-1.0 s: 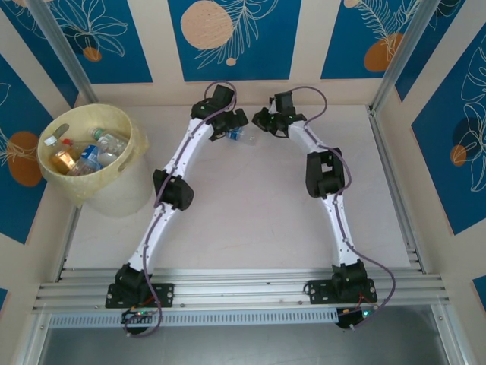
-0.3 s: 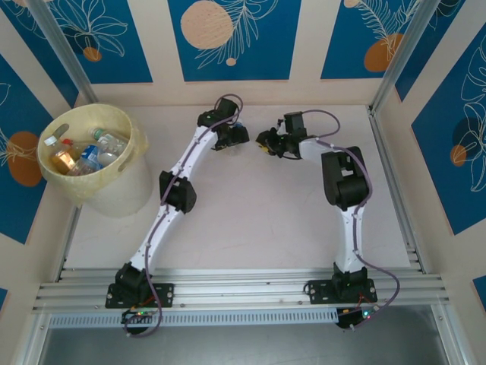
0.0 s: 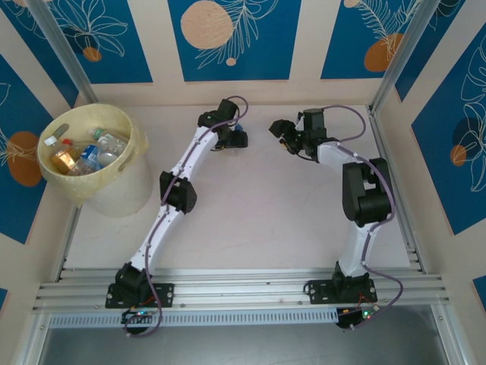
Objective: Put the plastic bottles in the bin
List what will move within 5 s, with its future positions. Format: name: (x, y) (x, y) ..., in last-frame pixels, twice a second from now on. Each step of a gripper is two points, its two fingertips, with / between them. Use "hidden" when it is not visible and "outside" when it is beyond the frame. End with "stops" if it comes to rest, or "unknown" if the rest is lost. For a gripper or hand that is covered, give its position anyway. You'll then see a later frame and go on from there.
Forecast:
clear bottle with blue label: (235, 140) (241, 141) (232, 85) (147, 104) (64, 136) (77, 127) (76, 125) (75, 124) (71, 123) (67, 122) (63, 122)
bin with yellow liner: (96, 160) (96, 160) (96, 160) (96, 160) (96, 160) (96, 160) (96, 160) (94, 159) (90, 158) (86, 157) (83, 156)
bottle with orange label: (61, 157) (61, 157) (61, 157) (61, 157) hidden hidden (61, 157) (60, 157) (56, 156) (51, 155) (48, 154)
second bottle with blue label: (87, 160) (87, 160) (87, 160) hidden (87, 159) (90, 157) (90, 157) (89, 157) (85, 156) (80, 155) (77, 154)
clear bottle with green cap: (112, 142) (112, 142) (112, 142) hidden (112, 142) (115, 142) (115, 142) (113, 142) (109, 141) (105, 139) (101, 138)
robot's left gripper: (229, 146)/(244, 145) (234, 148)/(246, 151) (224, 100)/(239, 105) (126, 118)/(147, 117) (69, 157)/(87, 146) (63, 131)/(95, 115) (160, 137)/(183, 140) (152, 175)/(179, 178) (149, 177)/(174, 180) (145, 177)/(170, 178) (144, 177)/(170, 178)
robot's right gripper: (270, 130)/(280, 140) (282, 133)/(299, 147) (291, 133)/(309, 146) (289, 132)/(308, 145) (288, 135)/(306, 147) (290, 134)/(310, 146) (311, 143)/(334, 154) (328, 170)/(354, 179) (314, 168)/(338, 170) (305, 173)/(328, 172) (306, 171)/(329, 170)

